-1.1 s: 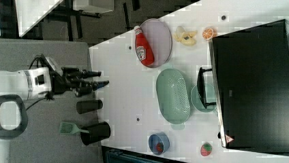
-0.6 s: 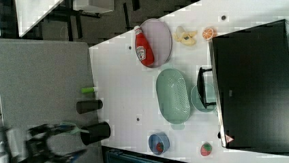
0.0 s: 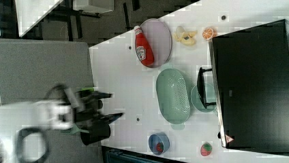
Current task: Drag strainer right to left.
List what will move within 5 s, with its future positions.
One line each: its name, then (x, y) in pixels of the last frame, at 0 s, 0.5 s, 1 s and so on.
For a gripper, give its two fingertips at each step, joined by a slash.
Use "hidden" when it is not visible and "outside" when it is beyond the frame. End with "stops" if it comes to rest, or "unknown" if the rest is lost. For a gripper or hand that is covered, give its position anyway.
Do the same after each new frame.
green oval strainer: (173, 96) (173, 96) (173, 96) (171, 96) (164, 98) (155, 99) (142, 98) (136, 101) (130, 104) (126, 105) (122, 104)
black two-finger gripper: (112, 95)/(125, 113) (140, 89)/(148, 108) (165, 85)/(169, 103) (169, 89)/(171, 107) (162, 91)/(165, 109) (152, 91)/(154, 108) (139, 89)/(141, 106) (135, 94)/(136, 109) (130, 98)/(131, 113) (126, 98)/(127, 113) (123, 96)/(124, 111)

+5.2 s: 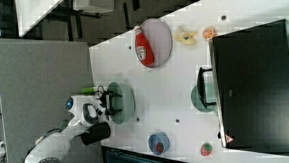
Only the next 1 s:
black two-finger gripper: (122, 95)/(122, 110) (98, 83)/(104, 97) (76, 71)/(87, 86)

